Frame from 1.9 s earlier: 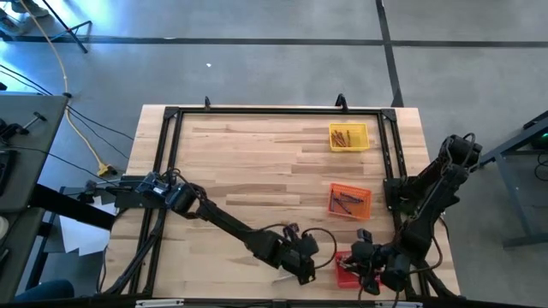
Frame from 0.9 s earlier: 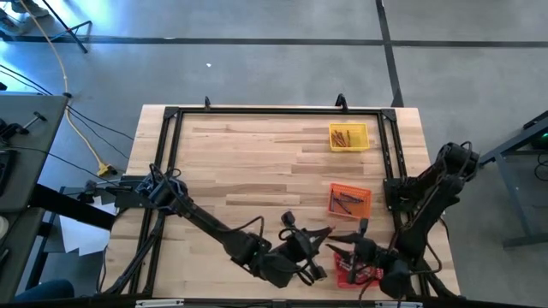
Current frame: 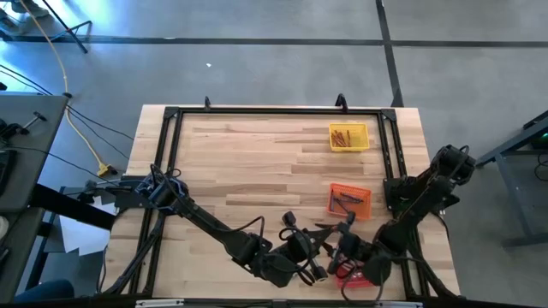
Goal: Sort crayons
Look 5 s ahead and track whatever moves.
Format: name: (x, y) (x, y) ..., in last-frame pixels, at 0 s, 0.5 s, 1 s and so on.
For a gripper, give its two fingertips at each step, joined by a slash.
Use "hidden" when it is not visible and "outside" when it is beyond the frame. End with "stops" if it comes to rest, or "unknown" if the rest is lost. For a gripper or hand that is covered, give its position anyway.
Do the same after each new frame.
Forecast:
orange crayon: (334, 228) hidden hidden hidden hidden hidden hidden hidden hidden (346, 137) (343, 136)
robot's left gripper: (332, 229)/(332, 229) (333, 229)/(333, 229) (334, 230)/(334, 230) (333, 231)/(333, 231) (335, 235)/(335, 235) (330, 228)/(333, 234) (327, 242)/(331, 251) (308, 248)/(312, 255) (297, 227)/(302, 232) (299, 213)/(305, 218) (299, 212)/(305, 218)
robot's right gripper: (311, 235)/(315, 225) (308, 236)/(312, 226) (308, 237)/(312, 227) (310, 233)/(312, 227) (312, 230)/(312, 230) (316, 230)/(316, 230) (326, 188)/(326, 188) (336, 160)/(336, 160) (344, 135)/(344, 135) (353, 130)/(353, 130) (350, 137)/(350, 137)

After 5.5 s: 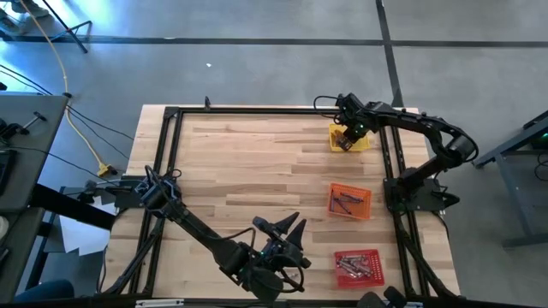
robot's left gripper: (299, 212)/(305, 218) (299, 215)/(305, 220) (313, 247)/(317, 255) (292, 271)/(295, 279) (282, 280)/(284, 288) (282, 276)/(284, 283) (280, 276)/(282, 283) (279, 275)/(280, 282) (277, 275)/(279, 282) (278, 275)/(278, 275) (280, 275)/(280, 275)
robot's right gripper: (349, 138)/(351, 135) (348, 136)/(352, 132) (327, 168)/(329, 163) (328, 195)/(329, 189) (333, 235)/(333, 228) (337, 264)/(337, 257) (337, 271)/(337, 263) (337, 271)/(337, 264) (338, 272)/(338, 265) (343, 277)/(342, 269) (342, 276)/(342, 269)

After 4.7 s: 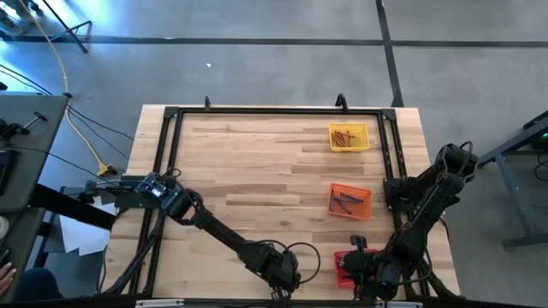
silver-gray crayon: hidden hidden hidden (313, 260) (310, 251) (308, 245) (312, 248) (305, 253) (300, 258) (289, 264) (295, 258)
robot's left gripper: (279, 274)/(279, 274) (282, 275)/(282, 275) (284, 271)/(284, 271) (295, 271)/(295, 271) (305, 250)/(305, 250) (303, 244)/(303, 244) (310, 250)/(310, 250) (302, 253)/(302, 253) (297, 259)/(297, 259) (288, 263)/(288, 263) (293, 258)/(293, 258)
robot's right gripper: (342, 277)/(342, 269) (342, 276)/(342, 269) (342, 276)/(342, 269) (342, 276)/(342, 269) (337, 261)/(337, 253) (330, 249)/(332, 241) (320, 254)/(322, 246) (309, 257)/(310, 248) (298, 259)/(297, 250) (296, 264)/(295, 255) (293, 263)/(291, 253)

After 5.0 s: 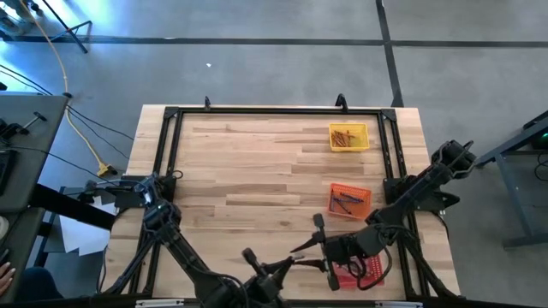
silver-gray crayon: (295, 258) (295, 251) (295, 244) (305, 246) (322, 254) (339, 262) hidden hidden hidden hidden (348, 268)
robot's left gripper: (293, 258)/(293, 258) (296, 255)/(296, 255) (297, 255)/(298, 257) (298, 261)/(303, 270) (297, 267)/(301, 275) (297, 266)/(302, 275) (297, 265)/(302, 274) (297, 264)/(301, 273) (292, 277)/(296, 287) (279, 292)/(284, 302) (278, 277)/(283, 286)
robot's right gripper: (293, 263)/(291, 253) (292, 259)/(292, 257) (291, 253)/(291, 253) (311, 231)/(311, 231) (352, 259)/(352, 259) (348, 265)/(348, 265) (350, 267)/(351, 266) (351, 271)/(352, 267) (318, 265)/(318, 259) (280, 187)/(280, 183) (299, 167)/(300, 163)

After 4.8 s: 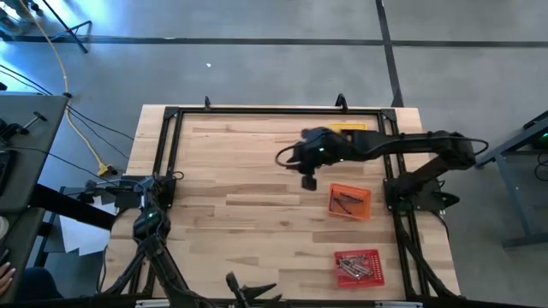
robot's left gripper: (278, 285)/(282, 294) (282, 262)/(288, 270) (290, 245)/(296, 252) (293, 238)/(299, 245) (293, 238)/(299, 245) (293, 238)/(299, 245) (293, 238)/(299, 245) (297, 228)/(303, 235) (300, 229)/(306, 236) (302, 232)/(308, 240) (308, 236)/(312, 244)
robot's right gripper: (286, 168)/(286, 164) (316, 172)/(316, 168) (331, 172)/(331, 168) (333, 170)/(334, 167) (333, 170)/(334, 167) (334, 168)/(335, 165) (337, 162)/(339, 159) (337, 162)/(339, 159) (340, 159)/(342, 156) (348, 152)/(349, 149) (351, 150)/(352, 148)

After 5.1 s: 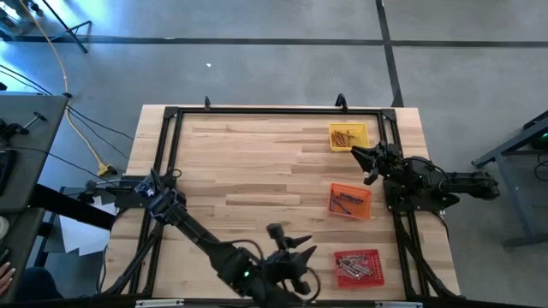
robot's left gripper: (312, 235)/(316, 243) (324, 234)/(325, 243) (305, 216)/(304, 224) (256, 181)/(257, 189) (230, 165)/(232, 171) (220, 167)/(222, 174) (216, 169)/(217, 176) stops

